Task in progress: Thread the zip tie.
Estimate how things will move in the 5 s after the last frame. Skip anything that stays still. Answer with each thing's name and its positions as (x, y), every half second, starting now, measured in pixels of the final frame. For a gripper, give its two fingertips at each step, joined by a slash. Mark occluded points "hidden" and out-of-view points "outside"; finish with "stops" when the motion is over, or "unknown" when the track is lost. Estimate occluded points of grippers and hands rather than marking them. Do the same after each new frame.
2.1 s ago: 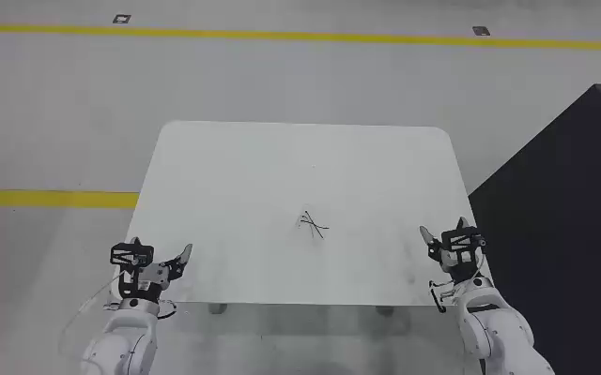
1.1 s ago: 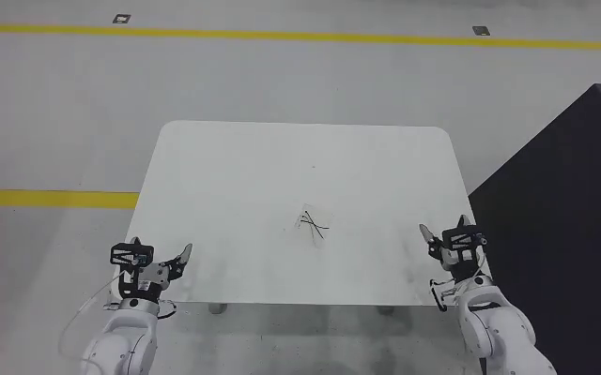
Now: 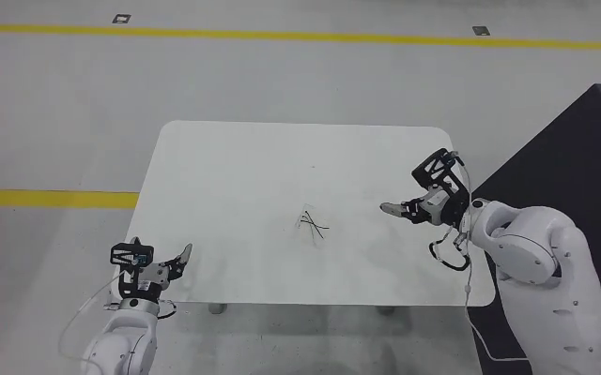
robot's right gripper: (379, 210)/(420, 173) (379, 210)/(420, 174) (319, 224)/(341, 188) (314, 224)/(338, 191) (298, 254)/(315, 208) (301, 251)/(318, 216) (309, 233)/(314, 221) (308, 235)/(314, 223) (311, 240)/(317, 227) (315, 234)/(315, 234) (301, 212)/(301, 211)

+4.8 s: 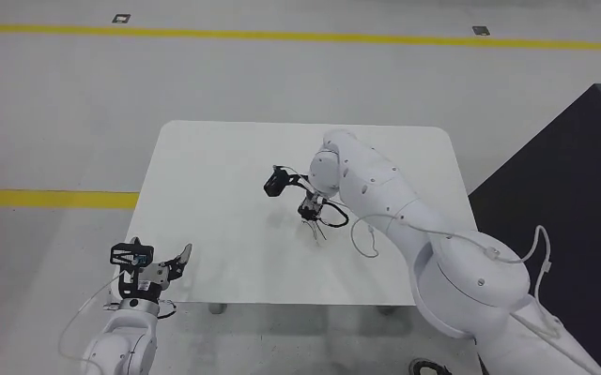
robot's right gripper: (305, 221)/(305, 220) (309, 229)/(310, 229) (318, 237)/(324, 231) (310, 236)/(315, 231) (314, 234)/(315, 234) (315, 230)/(315, 230) (310, 231)/(310, 230) (310, 234)/(310, 234) (308, 231)/(311, 229) (301, 229)/(311, 224) (305, 234)/(315, 229)

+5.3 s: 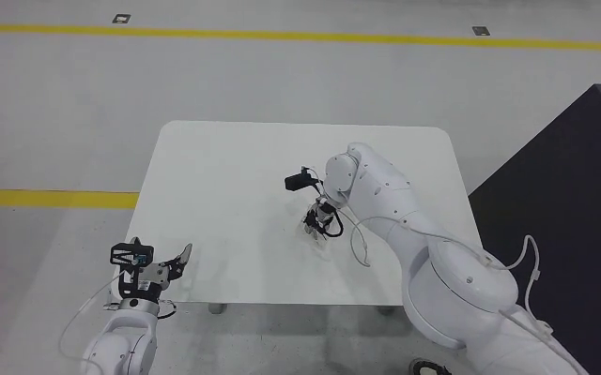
robot's right gripper: (304, 234)/(313, 229) (310, 229)/(310, 229) (309, 226)/(310, 226) stops

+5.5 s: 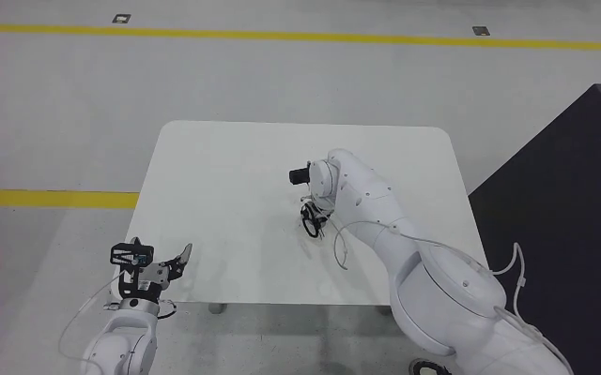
robot's right gripper: (311, 224)/(311, 224) (312, 228)/(312, 228) (311, 218)/(312, 218) (299, 222)/(310, 220) (299, 225)/(311, 223) (301, 225)/(312, 224) (303, 229)/(312, 227) (303, 229)/(312, 227) (307, 228)/(307, 228) (306, 223)/(306, 223) (308, 220)/(308, 220)

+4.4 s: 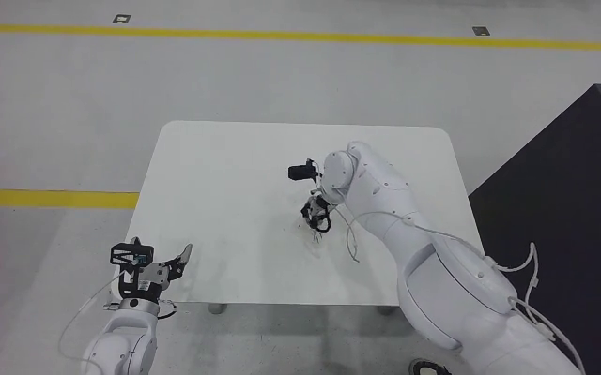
black zip tie: (314, 229) (314, 229) (314, 229) (314, 229) hidden hidden hidden (314, 221) (315, 215) (304, 212) (297, 211)
robot's right gripper: (305, 223)/(305, 223) (307, 220)/(307, 220) (307, 222)/(317, 220) (305, 225)/(314, 223) (305, 228)/(313, 226) (306, 227)/(312, 226) (310, 226)/(310, 226) (308, 222)/(308, 222) (312, 215)/(313, 215) (298, 211)/(298, 211) (294, 212)/(295, 212)

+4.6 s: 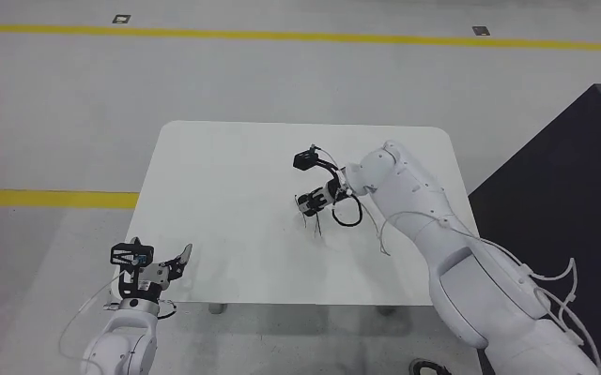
black zip tie: (301, 211) (296, 211) (290, 212) (284, 220) (279, 241) (285, 246) (292, 251) (310, 249) (325, 247) stops
robot's left gripper: (133, 240)/(194, 246) (133, 240)/(194, 246) (133, 240)/(194, 246) (133, 240)/(194, 246) (133, 240)/(194, 246) (133, 240)/(194, 246) (133, 240)/(194, 246) (133, 240)/(194, 246) (134, 240)/(194, 246) (200, 252)/(242, 265) (223, 270)/(248, 276)
robot's right gripper: (298, 211)/(298, 211) (290, 213)/(290, 213) (284, 211)/(284, 211) (283, 213)/(283, 212) (276, 238)/(276, 239) (292, 249)/(292, 249) (292, 249)/(292, 249) (307, 246)/(307, 246) (324, 245)/(324, 245) stops

